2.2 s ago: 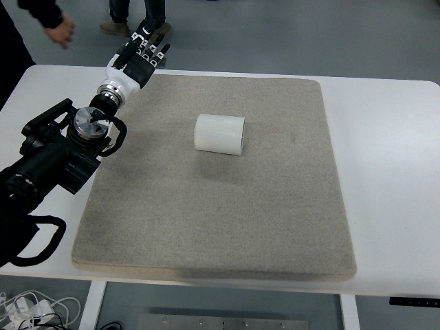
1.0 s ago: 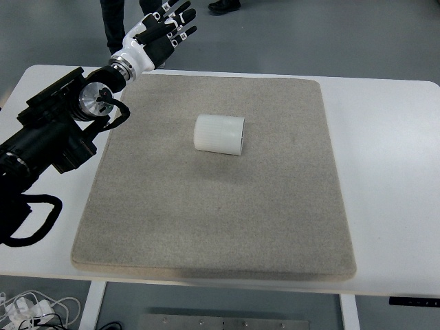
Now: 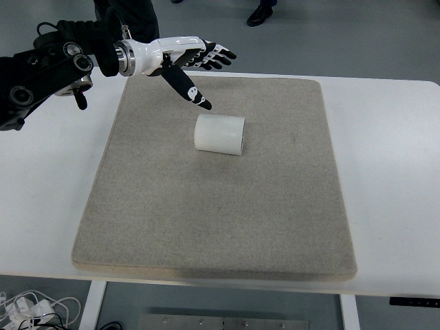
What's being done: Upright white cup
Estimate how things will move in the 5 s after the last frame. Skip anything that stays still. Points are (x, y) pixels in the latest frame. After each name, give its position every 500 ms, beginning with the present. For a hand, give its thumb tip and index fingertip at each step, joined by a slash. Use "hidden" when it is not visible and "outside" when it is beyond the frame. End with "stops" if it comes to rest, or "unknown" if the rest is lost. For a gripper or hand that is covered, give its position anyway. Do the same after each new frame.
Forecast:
white cup: (219, 135) (219, 135) (219, 135) (219, 135) (219, 135) (218, 136) (221, 116) (225, 88) (212, 66) (196, 60) (198, 76)
right hand (black and white robot): (210, 108)/(236, 57) (198, 127)/(231, 84) (212, 144)/(249, 105) (220, 151)/(256, 114) (217, 153)/(252, 119) (218, 156)/(250, 125) (224, 136)/(252, 103) (232, 100)/(248, 65) (217, 70)/(224, 33) (199, 65)/(201, 22) (203, 83)/(202, 39)

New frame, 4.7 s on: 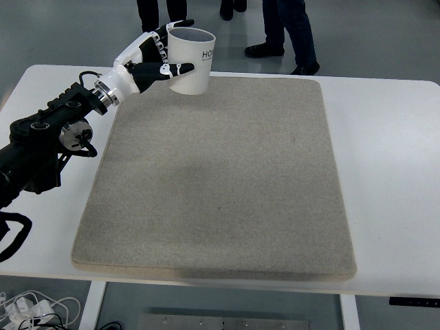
white cup: (190, 60) (202, 84) (208, 103) (209, 113) (209, 117) (206, 117) (202, 117) (199, 118) stops
right hand (black and white robot): (194, 67)/(194, 21) (208, 93)/(207, 49) (215, 113)/(213, 71) (217, 124)/(216, 82) (218, 128)/(217, 85) (218, 126)/(215, 81) (218, 124)/(214, 77) (214, 115)/(211, 67) (211, 89)/(207, 37) (199, 43)/(188, 9) (160, 9)/(139, 0)

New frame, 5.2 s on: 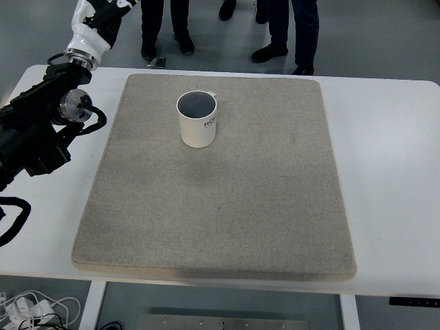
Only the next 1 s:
right hand (black and white robot): (139, 0)/(113, 0) (110, 15)/(100, 2) (109, 33)/(110, 14)

